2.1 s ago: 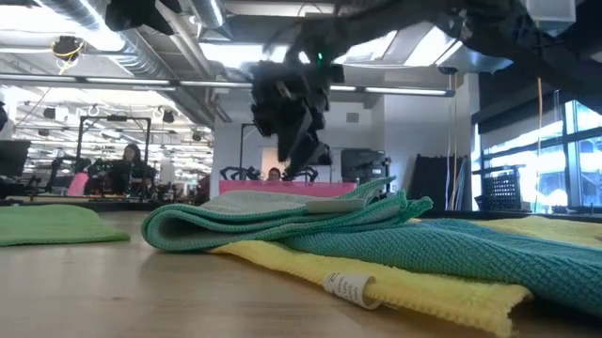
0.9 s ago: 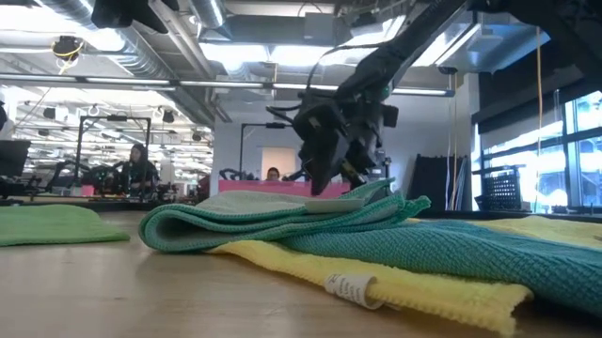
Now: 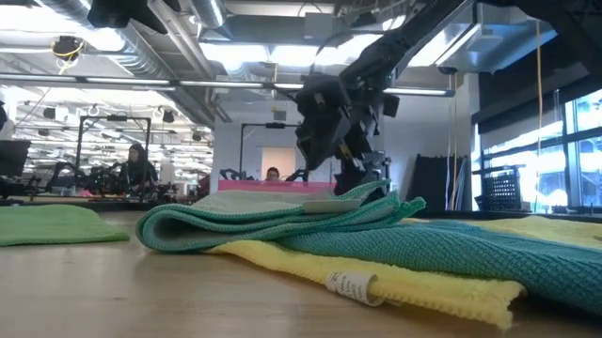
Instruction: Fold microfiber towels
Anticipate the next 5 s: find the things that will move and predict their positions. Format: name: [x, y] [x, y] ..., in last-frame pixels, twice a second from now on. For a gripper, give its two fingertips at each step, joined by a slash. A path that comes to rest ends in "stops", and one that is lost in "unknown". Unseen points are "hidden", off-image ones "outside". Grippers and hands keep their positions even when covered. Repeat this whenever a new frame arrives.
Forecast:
light green towel: [275, 218] [275, 218] [275, 218] [275, 218] [281, 218] [286, 218] [289, 215] [263, 182] [253, 136] [257, 103] [269, 100]
yellow towel: [343, 258] [343, 258] [343, 258] [343, 258] [345, 258] [348, 258] [342, 256] [322, 254] [303, 254] [297, 255] [297, 255]
teal towel: [451, 253] [451, 253] [451, 253] [451, 253] [451, 253] [453, 253] [454, 253] [440, 254] [432, 255] stops
robot's left gripper: [167, 34]/[180, 14] [174, 37]/[177, 18] [190, 74]/[207, 42] [141, 175]/[181, 147] [161, 248]/[208, 221] [175, 250]/[220, 221] [196, 227]/[200, 224] [157, 139]/[158, 139] [210, 56]/[210, 56] [241, 29]/[241, 29] [261, 47]/[261, 47]
robot's right gripper: [311, 169]/[332, 203] [336, 152]/[353, 188] [351, 64]/[366, 99] [384, 45]/[388, 77] [410, 26]/[406, 63] [414, 17]/[410, 54] [415, 17]/[410, 54] [399, 12]/[392, 47] [387, 27]/[382, 60] [372, 30]/[370, 59] [361, 37]/[364, 62]

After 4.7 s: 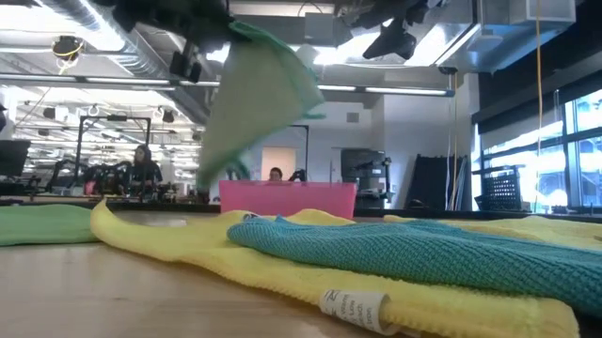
light green towel: [258, 94] [277, 103] [278, 160] [275, 175] [284, 175] [293, 175] [298, 175] stops
robot's left gripper: [251, 36]/[251, 36] [276, 56]/[276, 56] [278, 115]/[278, 115] [292, 152]/[292, 152] [317, 155]/[317, 155] [320, 157]/[321, 157] [314, 165]/[321, 154] [315, 155]/[322, 142] [311, 126]/[316, 113] [259, 92]/[265, 83] [231, 23]/[237, 13]
robot's right gripper: [364, 28]/[365, 58] [360, 40]/[365, 65] [360, 41]/[367, 67] [363, 43]/[371, 69] [365, 45]/[373, 70] [369, 48]/[377, 73] [369, 48]/[378, 74] [369, 48]/[378, 74] [369, 48]/[378, 74] [346, 94]/[358, 104] [303, 129]/[314, 130]

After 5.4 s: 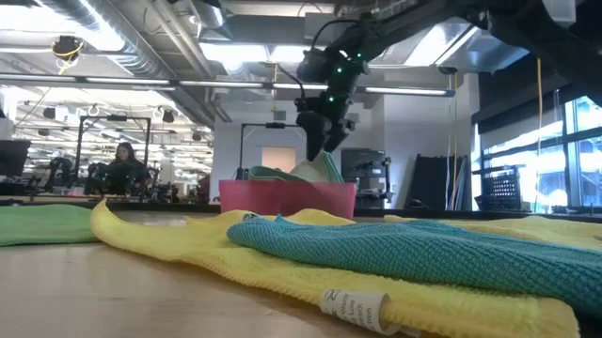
light green towel: [299, 175] [296, 175] [269, 143] [270, 131] [271, 119] [272, 115] [273, 115] [274, 116] [277, 117] [282, 118] [283, 119]
robot's left gripper: [221, 7]/outside [220, 37]/[228, 28] [223, 64]/[229, 59] [238, 57]/[239, 44] [230, 82]/[231, 71] [243, 80]/[243, 65] [229, 110]/[230, 96] [233, 113]/[238, 92] [247, 117]/[256, 99] [260, 113]/[273, 95] [263, 110]/[276, 94]
robot's right gripper: [310, 160]/[324, 158] [313, 169]/[315, 169] [285, 107]/[285, 107] [280, 73]/[280, 73] [286, 77]/[286, 77] stops

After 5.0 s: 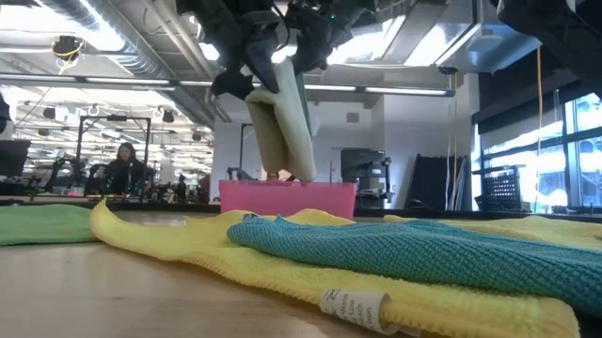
light green towel: [283, 119] [283, 123] [270, 139] [267, 145] [269, 162] [274, 163] [278, 161] [282, 159] [281, 173] [282, 183] [288, 191]
robot's left gripper: [263, 110]/[276, 94] [253, 108]/[254, 107] [231, 122]/[231, 122] [231, 120]/[231, 120] [221, 156]/[221, 156] [233, 169]/[233, 169] [236, 188]/[236, 188] [250, 134]/[250, 134] [232, 171]/[232, 171] [249, 175]/[249, 175] [244, 196]/[245, 196]
robot's right gripper: [287, 78]/[287, 79] [294, 83]/[294, 84] [298, 110]/[298, 110] [298, 119]/[298, 119] [308, 157]/[308, 157] [309, 162]/[309, 162] [312, 177]/[312, 177] [306, 134]/[306, 134] [312, 169]/[312, 169] [323, 185]/[323, 185] [326, 185]/[326, 185]

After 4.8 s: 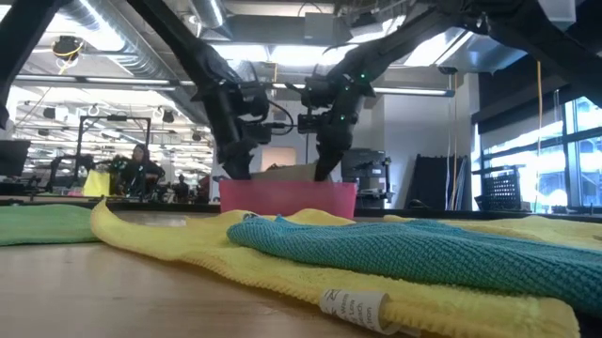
robot's left gripper: [243, 195]/[243, 195] [248, 186]/[250, 187] [233, 183]/[236, 184] [234, 126]/[239, 125] [218, 88]/[223, 84] [196, 66]/[201, 60] [192, 60]/[198, 53] [160, 114]/[163, 105] [156, 118]/[157, 108] [166, 116]/[175, 103] [135, 140]/[156, 122]
robot's right gripper: [322, 184]/[322, 184] [331, 187]/[331, 186] [329, 174]/[331, 173] [287, 138]/[291, 144] [267, 144]/[268, 150] [269, 200]/[269, 200] [266, 195]/[266, 195] [280, 163]/[280, 163] [319, 136]/[319, 136] [383, 123]/[383, 123] [426, 92]/[426, 93]

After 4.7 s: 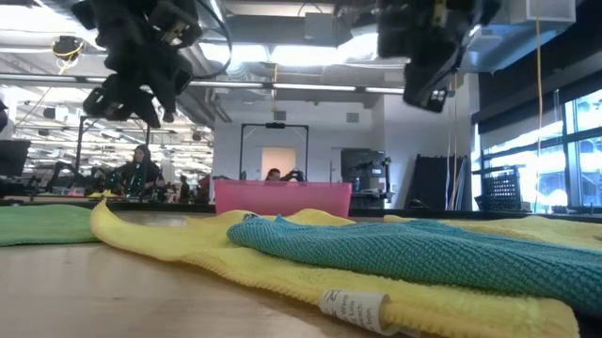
yellow towel: [297, 255] [297, 255] [297, 255] [297, 255] [297, 255] [301, 240] [276, 192] [266, 167] [258, 144] [245, 112] [234, 84]
teal towel: [431, 255] [431, 255] [431, 255] [431, 255] [431, 255] [459, 257] [450, 257] [441, 262] stops
robot's left gripper: [156, 126]/[169, 112] [107, 169]/[133, 154] [70, 215]/[103, 202] [110, 222]/[143, 204] [116, 224]/[127, 219] [166, 165]/[166, 165] [280, 52]/[280, 52] [290, 34]/[290, 34] [301, 22]/[301, 22] outside outside
robot's right gripper: [407, 100]/[407, 100] [430, 88]/[430, 88] [427, 85]/[427, 86] [427, 85]/[427, 86] [432, 81]/[431, 82] [410, 56]/[409, 58] [338, 24]/[336, 37] [314, 4]/[316, 21] outside/[311, 23] outside/[308, 12] outside/[276, 7]

